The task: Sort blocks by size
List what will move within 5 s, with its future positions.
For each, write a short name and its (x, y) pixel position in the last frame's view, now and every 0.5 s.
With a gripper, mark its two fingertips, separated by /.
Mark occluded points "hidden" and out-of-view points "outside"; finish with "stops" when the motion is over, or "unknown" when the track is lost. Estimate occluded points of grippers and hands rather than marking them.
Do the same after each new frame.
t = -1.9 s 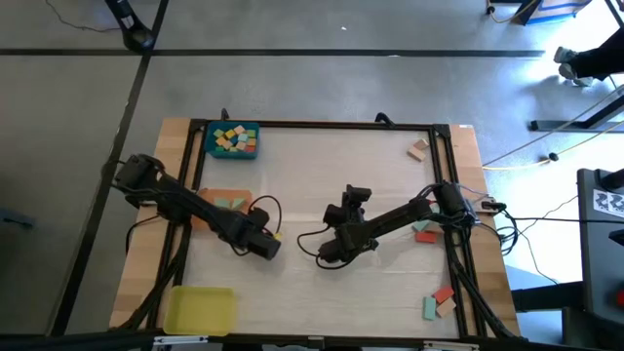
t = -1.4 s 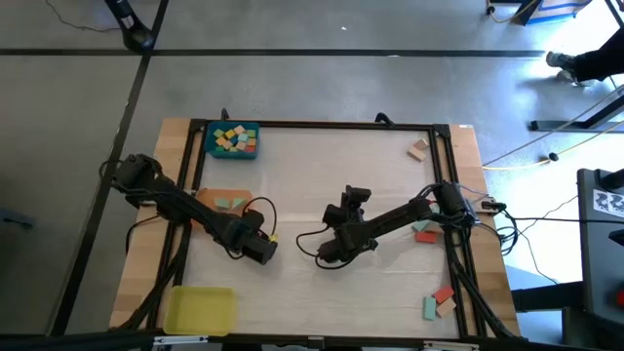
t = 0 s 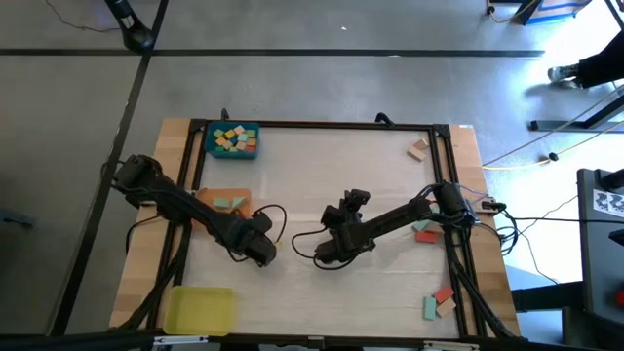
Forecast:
red rectangular block: hidden (234, 291) (209, 305) stops
robot's left gripper: (256, 235)/(261, 241) (238, 270)/(238, 278) (205, 302)/(205, 311) (203, 301)/(203, 315) (243, 243)/(242, 257) (267, 212)/(267, 226) stops
robot's right gripper: (342, 199)/(347, 191) (341, 201)/(346, 193) (341, 199)/(346, 192) (341, 199)/(346, 192) (353, 190)/(358, 182) (397, 177)/(405, 170) (417, 196)/(426, 191) (417, 218)/(425, 212) (422, 225)/(423, 224) (413, 222)/(413, 222) (378, 221)/(378, 221)

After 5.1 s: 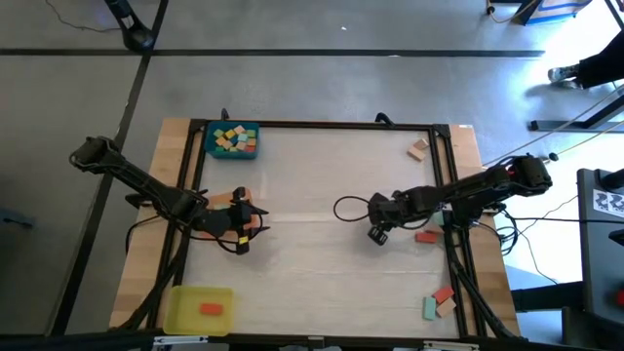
mint green rectangular block: hidden hidden hidden hidden hidden (337, 223) (328, 221) (324, 221) (322, 225) (308, 225) (282, 225)
robot's left gripper: (269, 214)/(271, 227) (269, 214)/(271, 227) (269, 214)/(271, 227) (270, 214)/(271, 227) (271, 214)/(272, 227) (287, 208)/(287, 221) (316, 212)/(312, 224) (323, 215)/(318, 225) (323, 222)/(319, 228) (318, 233)/(317, 235) (283, 220)/(283, 224)
robot's right gripper: (376, 221)/(376, 221) (386, 224)/(388, 210) (388, 225)/(386, 211) (388, 223)/(386, 216) (364, 224)/(364, 216) (335, 229)/(335, 221) (325, 228)/(324, 220) (321, 230)/(320, 222) (319, 230)/(318, 221) (335, 233)/(333, 218) (345, 221)/(348, 205)

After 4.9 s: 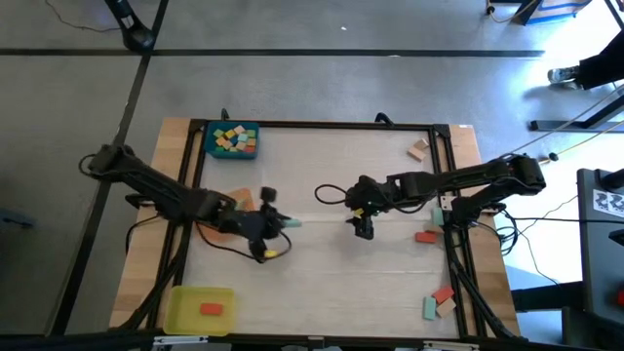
mint green rectangular block: (292, 223) (242, 232) (215, 269) (212, 292) (211, 297) hidden (221, 300) stops
robot's left gripper: (292, 221)/(291, 224) (249, 232)/(249, 236) (213, 270)/(214, 273) (207, 296)/(207, 300) (207, 300)/(208, 303) (205, 295)/(208, 303) (221, 278)/(222, 290) (250, 240)/(248, 255) (277, 214)/(274, 228) (288, 204)/(286, 218) (287, 201)/(285, 214)
robot's right gripper: (346, 222)/(348, 206) (345, 219)/(349, 203) (345, 219)/(349, 203) (345, 218)/(349, 203) (346, 218)/(349, 202) (346, 217)/(350, 201) (346, 217)/(350, 201) (345, 207)/(350, 191) (362, 173)/(370, 160) (376, 168)/(386, 156) (395, 153)/(409, 147)

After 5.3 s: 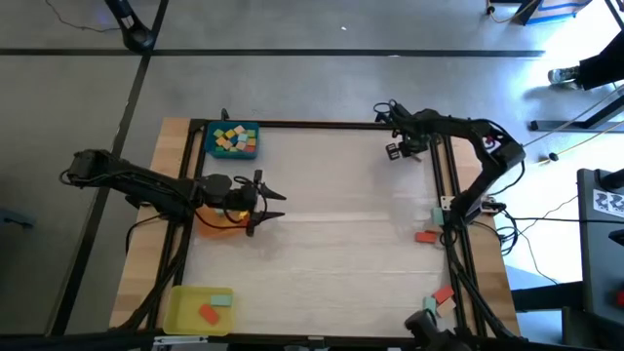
plain wooden rectangular block: (416, 154) (411, 155) (392, 165) (384, 174) hidden hidden (349, 198) (331, 208) (313, 217) (303, 219) (297, 221)
robot's left gripper: (287, 201)/(285, 214) (287, 202)/(285, 215) (287, 202)/(285, 215) (287, 202)/(285, 215) (287, 202)/(285, 215) (287, 202)/(285, 215) (287, 201)/(285, 215) (291, 203)/(288, 217) (300, 206)/(296, 219) (301, 213)/(296, 225) (298, 220)/(297, 222)
robot's right gripper: (408, 154)/(414, 152) (411, 152)/(412, 152) (388, 166)/(388, 165) (392, 157)/(393, 157) (385, 178)/(394, 170) (383, 179)/(390, 173) (370, 188)/(373, 183) (329, 216)/(329, 211) (308, 225)/(308, 218) (301, 225)/(300, 219) (299, 225)/(298, 217)

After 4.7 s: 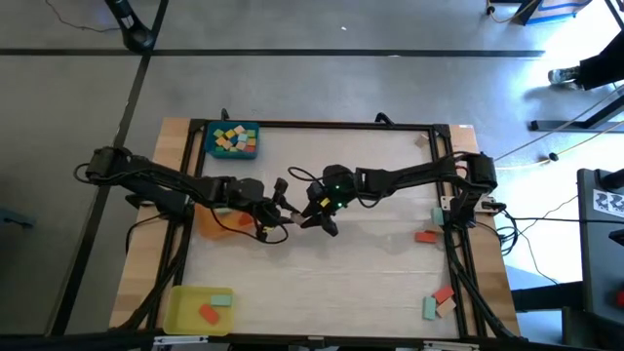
plain wooden rectangular block: (299, 219) (295, 222) hidden hidden hidden hidden (199, 303) stops
robot's left gripper: (300, 215)/(297, 223) (295, 219)/(294, 222) (258, 229)/(257, 233) (223, 269)/(222, 272) (202, 297)/(202, 301) (203, 285)/(205, 293) (252, 218)/(251, 229) (273, 206)/(273, 216) (276, 201)/(276, 211) stops
robot's right gripper: (300, 225)/(299, 219) (304, 228)/(302, 217) (315, 228)/(314, 216) (317, 224)/(317, 211) (320, 222)/(319, 209) (319, 222)/(319, 208) (348, 212)/(354, 199) (394, 221)/(407, 212) (427, 239)/(429, 237) (431, 237)/(431, 237) (417, 236)/(418, 236)

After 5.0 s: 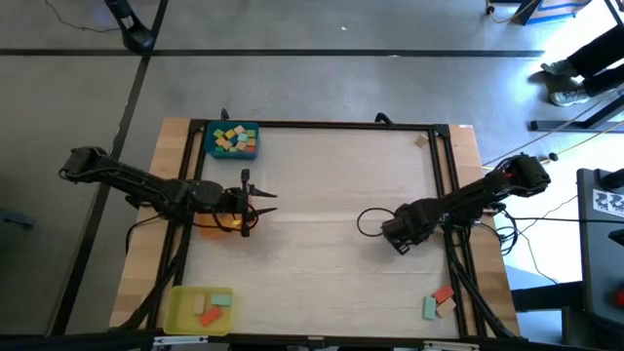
red rectangular block: hidden hidden (375, 227) (377, 230) hidden hidden hidden (318, 198) (313, 193) (308, 191) (299, 194)
robot's left gripper: (278, 198)/(278, 208) (278, 198)/(278, 208) (273, 194)/(273, 204) (270, 198)/(271, 208) (271, 197)/(271, 207) (272, 189)/(273, 202) (284, 181)/(288, 196) (305, 183)/(310, 194) (310, 184)/(316, 195) (313, 186)/(314, 190) (296, 197)/(297, 200)
robot's right gripper: (417, 236)/(418, 236) (378, 229)/(378, 229) (373, 230)/(378, 221) (377, 236)/(382, 218) (380, 231)/(382, 222) (368, 228)/(370, 222) (329, 213)/(330, 206) (317, 203)/(320, 196) (311, 199)/(314, 191) (308, 201)/(312, 191) (326, 209)/(335, 190)

